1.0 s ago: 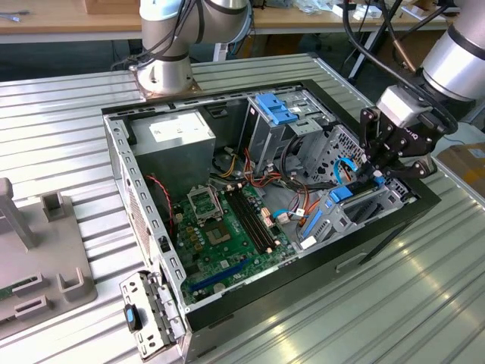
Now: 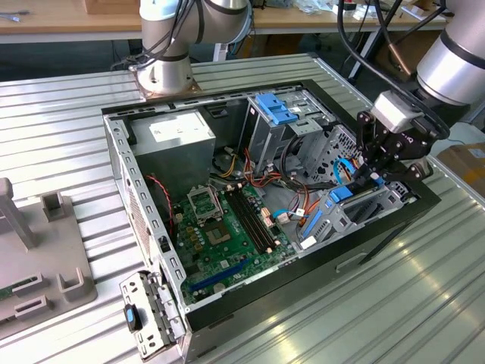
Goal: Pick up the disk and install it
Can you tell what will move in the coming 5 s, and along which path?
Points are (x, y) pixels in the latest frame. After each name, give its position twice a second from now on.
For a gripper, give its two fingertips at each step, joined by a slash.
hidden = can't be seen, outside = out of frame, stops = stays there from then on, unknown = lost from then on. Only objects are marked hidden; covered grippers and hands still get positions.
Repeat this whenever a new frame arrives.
black robot gripper: (353, 180)/(358, 185) (353, 180)/(358, 185) (353, 180)/(358, 185) (353, 180)/(358, 185) (352, 181)/(357, 186) (351, 181)/(357, 187) (351, 181)/(356, 187) (352, 179)/(358, 186) (355, 172)/(364, 183) (359, 166)/(369, 181) (359, 162)/(371, 177)

